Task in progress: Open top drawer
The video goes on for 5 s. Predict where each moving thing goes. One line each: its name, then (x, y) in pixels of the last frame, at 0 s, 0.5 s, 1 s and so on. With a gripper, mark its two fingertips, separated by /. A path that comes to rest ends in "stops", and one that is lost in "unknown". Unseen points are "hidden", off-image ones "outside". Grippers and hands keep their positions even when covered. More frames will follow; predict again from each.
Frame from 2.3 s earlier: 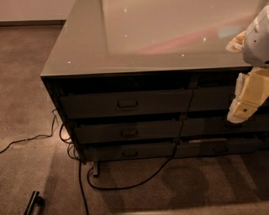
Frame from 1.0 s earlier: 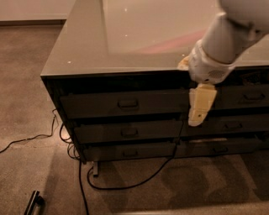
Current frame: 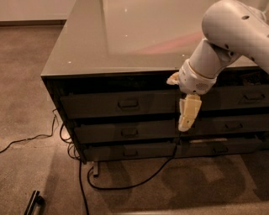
robot gripper: (168, 82)/(182, 129) (154, 81)/(169, 126) (140, 81)/(155, 122) (136, 83)/(150, 122) (131, 85)/(145, 123) (134, 84)/(146, 118) (139, 84)/(149, 117) (138, 85)/(148, 118) (139, 86)/(148, 122) (139, 86)/(148, 121) (139, 86)/(147, 120)

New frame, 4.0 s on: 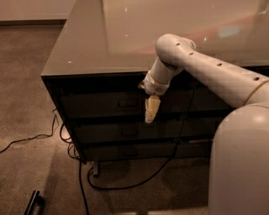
robot gripper: (139, 86)/(148, 122) (139, 86)/(148, 121) (139, 86)/(147, 120) (139, 86)/(146, 119) (138, 91)/(143, 115) (140, 99)/(144, 109) (142, 105)/(145, 110) (142, 105)/(145, 110) (141, 105)/(145, 109) (142, 96)/(146, 117) (145, 88)/(148, 122)

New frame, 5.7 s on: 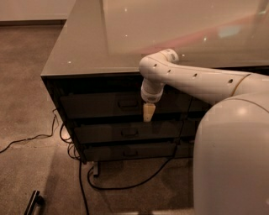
robot gripper: (146, 91)/(147, 121) (147, 98)/(148, 114) (148, 101)/(149, 110) (148, 101)/(149, 107) (148, 101)/(149, 107) (148, 100)/(149, 106) (148, 100)/(149, 107) (148, 93)/(148, 119) (147, 88)/(148, 125) (148, 90)/(149, 127) (150, 92)/(151, 129)

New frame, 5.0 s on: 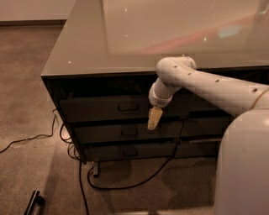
grey drawer with metal handle: (127, 105) (127, 107) (127, 109) (128, 111) (128, 113) (128, 113) (128, 113) (128, 115) (128, 118) (129, 122) (129, 123)
green snack bag: (127, 82) (127, 83) (127, 86) (128, 88) (128, 91) (128, 91) (128, 91) (128, 93) (129, 98) (129, 103) (129, 104)
robot gripper: (150, 92)/(151, 129) (151, 93)/(150, 121) (151, 93)/(151, 121) (151, 92)/(152, 125) (151, 92)/(154, 129) (151, 93)/(154, 132) (152, 97)/(155, 137) (153, 105)/(156, 139) (154, 113)/(157, 138) (156, 121)/(158, 138) (156, 123)/(159, 138)

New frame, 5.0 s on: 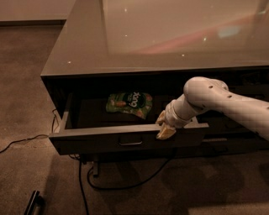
grey drawer with metal handle: (129, 123) (128, 121) (128, 119) (128, 118) (128, 118) (129, 124) (129, 129) stops
green snack bag: (129, 104) (129, 100) (129, 98) (129, 98) (129, 97) (130, 106) (130, 111) stops
robot gripper: (156, 123)/(159, 138) (155, 117)/(157, 135) (156, 114)/(157, 138) (157, 112)/(159, 144) (158, 110)/(160, 149) (160, 124)/(162, 146) (161, 131)/(163, 149) (167, 132)/(168, 159) (175, 132)/(175, 189) (173, 132)/(174, 189) (167, 120)/(169, 177)

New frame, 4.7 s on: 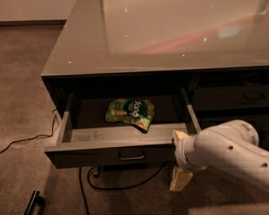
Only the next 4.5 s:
robot gripper: (173, 131)/(173, 189) (165, 114)/(167, 171) (160, 106)/(161, 151) (157, 102)/(157, 130) (155, 106)/(155, 112) (152, 110)/(152, 114) (148, 115)/(149, 118) (145, 122)/(147, 125) (149, 130)/(150, 133) (152, 134)/(153, 138)

